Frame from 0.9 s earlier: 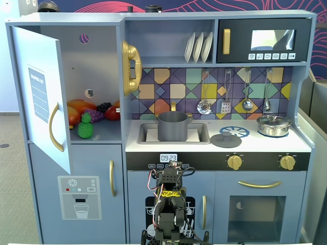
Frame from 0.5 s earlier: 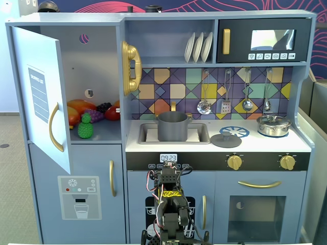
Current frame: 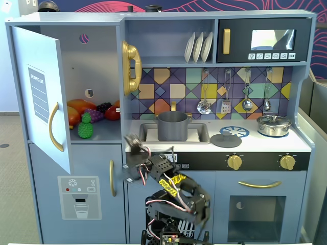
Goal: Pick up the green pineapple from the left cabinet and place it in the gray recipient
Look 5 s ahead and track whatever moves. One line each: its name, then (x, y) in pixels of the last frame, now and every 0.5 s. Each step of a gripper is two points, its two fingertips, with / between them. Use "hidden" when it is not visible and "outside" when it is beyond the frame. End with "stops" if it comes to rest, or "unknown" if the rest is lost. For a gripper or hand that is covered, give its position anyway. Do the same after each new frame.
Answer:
green toy pineapple: (85, 127) (85, 127) (85, 127) (85, 127) (85, 127) (85, 127) (85, 127) (84, 127) (84, 125) (104, 108) (155, 95)
black robot gripper: (113, 175)/(116, 173) (91, 146)/(93, 145) (85, 140)/(89, 138) (80, 139)/(92, 133) (77, 139)/(95, 130) (76, 137)/(95, 128) (74, 134)/(95, 127) (72, 133)/(90, 127) (73, 129)/(89, 125) (95, 113)/(112, 107) (144, 101)/(161, 97)

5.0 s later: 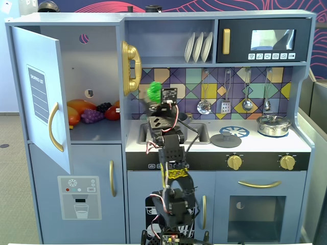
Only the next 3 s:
green toy pineapple: (155, 95) hidden hidden hidden hidden (174, 127) (174, 127)
black robot gripper: (144, 101)/(161, 97) (152, 104)/(168, 102) (159, 107)/(175, 106) (163, 107)/(179, 107) (161, 104)/(175, 104) (165, 130)/(173, 130) (169, 164)/(173, 164)

